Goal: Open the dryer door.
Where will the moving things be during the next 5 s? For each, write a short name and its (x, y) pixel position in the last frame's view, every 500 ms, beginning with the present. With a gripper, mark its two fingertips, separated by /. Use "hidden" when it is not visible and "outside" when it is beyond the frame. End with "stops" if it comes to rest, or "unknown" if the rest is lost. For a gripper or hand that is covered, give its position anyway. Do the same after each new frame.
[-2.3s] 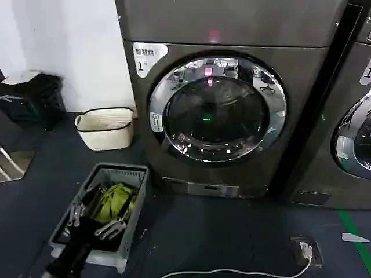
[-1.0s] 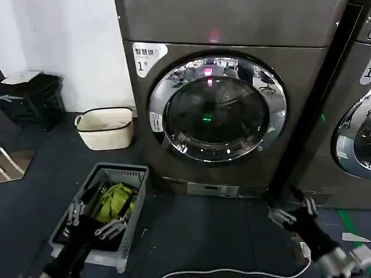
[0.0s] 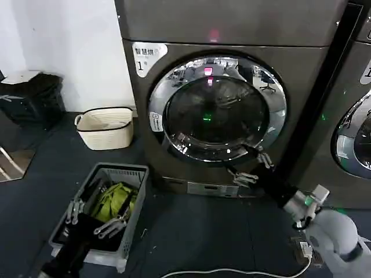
round chrome and glass dryer door: (217, 109) (217, 109) (217, 109) (217, 109) (217, 109) (217, 109) (217, 109) (216, 110) (216, 114) (217, 123) (219, 132)
left gripper: (100, 180)/(132, 191) (98, 179)/(131, 192) (97, 179)/(129, 193) (97, 179)/(129, 193) (96, 179)/(129, 193) (95, 179)/(128, 193) (95, 179)/(127, 194) (94, 179)/(127, 194) (96, 176)/(127, 191) (101, 167)/(130, 182) (106, 158)/(133, 174)
right gripper: (223, 162)/(242, 144) (204, 153)/(224, 135) (186, 143)/(206, 125) (172, 136)/(191, 121) (162, 134)/(182, 120) (156, 131)/(175, 118) (150, 129)/(168, 117) (145, 131)/(162, 116) (147, 146)/(161, 125) (159, 169)/(166, 142) (171, 191)/(170, 159)

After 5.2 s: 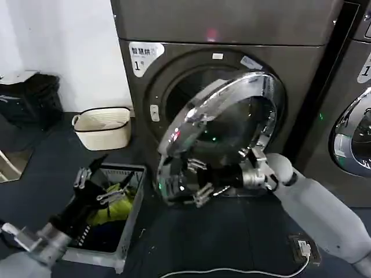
round chrome and glass dryer door: (219, 136) (229, 148) (231, 150) (230, 149) (244, 155) (286, 169) (324, 178) (342, 170) (348, 164) stops
left gripper: (108, 154)/(134, 171) (116, 148)/(140, 165) (136, 141)/(156, 160) (164, 136)/(183, 158) (198, 138)/(215, 163) (243, 148)/(259, 177) (285, 157)/(301, 188) (310, 159)/(326, 187) (290, 155)/(308, 179) (231, 165)/(249, 184) (172, 174)/(189, 190)
right gripper: (176, 200)/(172, 166) (201, 222)/(196, 174) (227, 211)/(222, 170) (271, 199)/(275, 168) (321, 203)/(333, 172) outside outside outside outside outside outside

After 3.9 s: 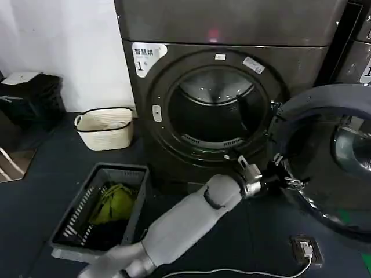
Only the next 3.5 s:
left gripper: (302, 153)/(320, 178) (243, 163)/(261, 183) (184, 172)/(201, 189) (131, 178)/(143, 188) (107, 184)/(113, 191) (103, 186)/(107, 194) (102, 186)/(106, 194) (100, 186)/(104, 194)

